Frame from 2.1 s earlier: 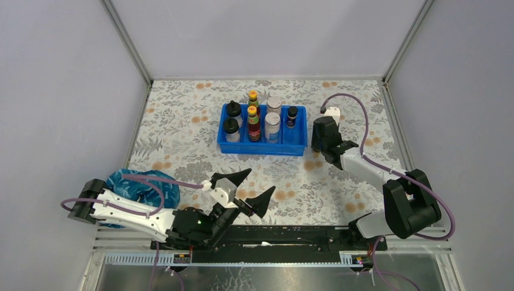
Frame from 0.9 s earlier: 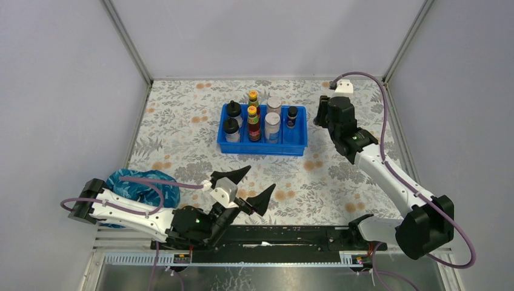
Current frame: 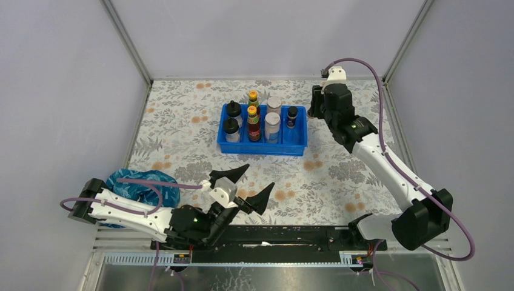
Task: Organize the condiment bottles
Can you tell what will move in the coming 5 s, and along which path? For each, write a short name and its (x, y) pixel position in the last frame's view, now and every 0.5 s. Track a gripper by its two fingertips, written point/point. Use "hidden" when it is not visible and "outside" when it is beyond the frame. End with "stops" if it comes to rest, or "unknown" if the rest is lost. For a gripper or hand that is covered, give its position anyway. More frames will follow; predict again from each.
small black-capped spice jar: (312, 112) (305, 114) (301, 116) (298, 119) (295, 121) (293, 124) (292, 128) (292, 129) stops
right gripper: (312, 106)/(315, 116) (304, 108)/(307, 116) (299, 110)/(303, 118) (296, 112)/(301, 119) (292, 113)/(297, 120) (291, 115)/(295, 123) (290, 120)/(294, 128) (290, 121)/(294, 129) (290, 123)/(293, 131) stops

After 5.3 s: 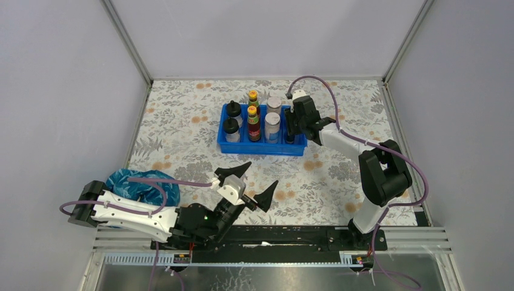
left gripper: (251, 162)/(279, 180) (252, 162)/(279, 181) (267, 130)/(292, 160) (291, 67)/(311, 101) (275, 47)/(289, 57) (230, 47)/(243, 57) (217, 63)/(230, 73) (204, 80)/(217, 89) (196, 93)/(210, 100) (197, 98)/(210, 104) (199, 100)/(211, 105)
right gripper: (288, 126)/(292, 134) (286, 124)/(291, 137) (291, 118)/(298, 129) (300, 108)/(310, 113) (309, 104)/(319, 105) (326, 94)/(337, 96) (327, 102)/(339, 104) (329, 110)/(342, 113) (325, 116)/(337, 119) (319, 123)/(331, 127) (318, 124)/(330, 128)

